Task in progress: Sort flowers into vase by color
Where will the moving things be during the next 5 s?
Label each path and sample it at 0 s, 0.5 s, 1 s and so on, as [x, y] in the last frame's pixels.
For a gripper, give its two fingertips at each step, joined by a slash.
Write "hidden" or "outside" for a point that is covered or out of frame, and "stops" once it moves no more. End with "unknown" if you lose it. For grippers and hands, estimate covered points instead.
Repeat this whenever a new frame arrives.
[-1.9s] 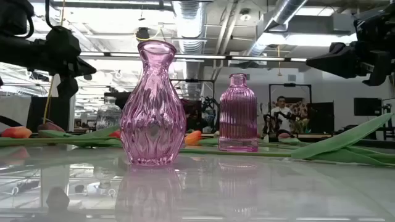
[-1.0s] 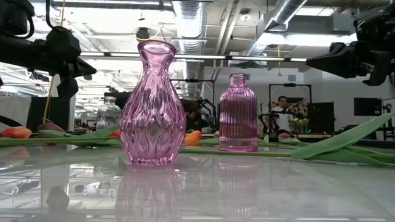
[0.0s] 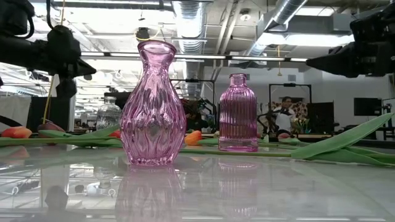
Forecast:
short dark red tulip: [304, 141] [304, 141] [304, 141] [304, 141] [304, 141] [304, 141] [304, 141] [304, 141] [304, 141] [303, 139] [300, 128]
robot's left gripper: [94, 72]/[94, 72] [95, 73]/[95, 73] [99, 49]/[99, 49] [104, 56]/[104, 56] [109, 64]/[109, 63] [109, 67]/[109, 63] stops
robot's right gripper: [307, 63]/[307, 63] [307, 62]/[307, 63] [307, 62]/[307, 63] [306, 63]/[305, 64] [303, 53]/[302, 66] [294, 75]/[302, 83] [288, 110]/[301, 115] [287, 132]/[299, 134] [288, 146]/[301, 146] [293, 144]/[296, 144] [293, 136]/[295, 136]

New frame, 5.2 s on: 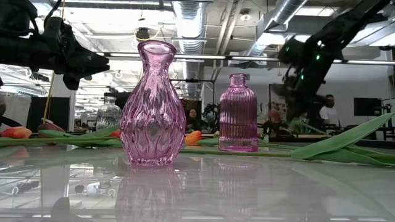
short dark red tulip: [298, 124] [269, 55] [260, 33] [254, 31] [249, 35] [247, 41] [246, 48] [239, 61] [235, 69] stops
robot's right gripper: [287, 119]/[288, 120] [264, 51]/[265, 52] [259, 18]/[260, 19] [249, 19]/[250, 20] [248, 23]/[248, 24] [246, 31]/[246, 32] [243, 41]/[246, 44] [244, 55]/[250, 60] [266, 79]/[274, 82] [275, 94]/[284, 97] [270, 105]/[278, 109]

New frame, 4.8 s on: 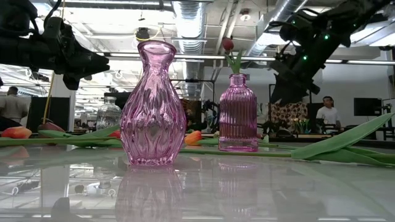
long dark red tulip: [257, 144] [257, 144] [257, 144] [257, 144] [260, 139] [263, 110] [255, 57] [247, 26] [240, 29] [233, 31] [229, 38]
robot's right gripper: [270, 102]/[279, 106] [267, 122]/[276, 124] [261, 143]/[271, 143] [263, 145]/[270, 145] [268, 146]/[269, 146] [270, 115]/[271, 115] [259, 58]/[260, 58] [245, 12]/[245, 13] [233, 26]/[233, 26] [230, 33]/[231, 33] [228, 39]/[228, 39]

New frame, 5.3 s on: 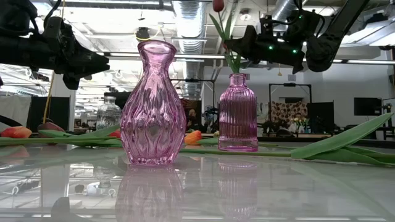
long dark red tulip: [228, 44] [228, 44] [230, 52] [233, 64] [234, 67] stops
robot's left gripper: [109, 68]/[109, 63] [109, 68]/[109, 63] [109, 68]/[109, 63] [109, 68]/[109, 63] [109, 68]/[109, 63] [110, 70]/[110, 65] [115, 75]/[116, 71] [124, 63]/[125, 59] [134, 71]/[135, 69] [96, 91]/[98, 86] [25, 98]/[33, 94]
robot's right gripper: [226, 43]/[227, 44] [226, 43]/[227, 44] [226, 43]/[227, 44] [228, 43]/[231, 47] [246, 40]/[248, 44] [256, 36]/[257, 39] [256, 36]/[257, 40] [257, 42]/[258, 46] [257, 42]/[258, 46] [258, 48]/[259, 52] [259, 50]/[260, 54]

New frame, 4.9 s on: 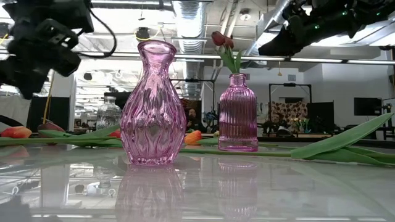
orange tulip: [9, 134] [9, 134] [9, 134] [9, 134] [11, 134] [21, 130] [37, 122] [69, 100] [101, 75] [107, 52] [111, 32]
dusty pink tulip: [42, 131] [42, 131] [42, 131] [42, 131] [42, 131] [49, 132] [60, 133] stops
bright red tulip: [72, 138] [72, 138] [72, 138] [72, 138] [72, 138] [74, 138] [79, 138] stops
robot's left gripper: [26, 97]/[33, 92] [8, 108]/[18, 105] outside outside outside outside [46, 120]/[46, 120] [92, 88]/[92, 88] [115, 56]/[115, 56] [120, 33]/[120, 33] [105, 15]/[105, 15]

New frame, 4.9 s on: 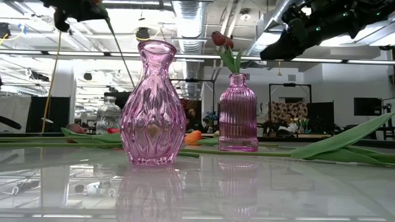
orange tulip: [112, 33] [99, 28] [97, 28] [102, 39] [107, 50] [112, 64] [122, 75] stops
robot's left gripper: [108, 16]/[108, 16] [94, 7]/[94, 7] [96, 16]/[96, 16] [103, 22]/[103, 22] [108, 34]/[108, 34] [110, 39]/[114, 39] [107, 39]/[113, 39] [113, 68]/[119, 64] [110, 100]/[118, 97] [107, 120]/[117, 120] [112, 133]/[123, 133]

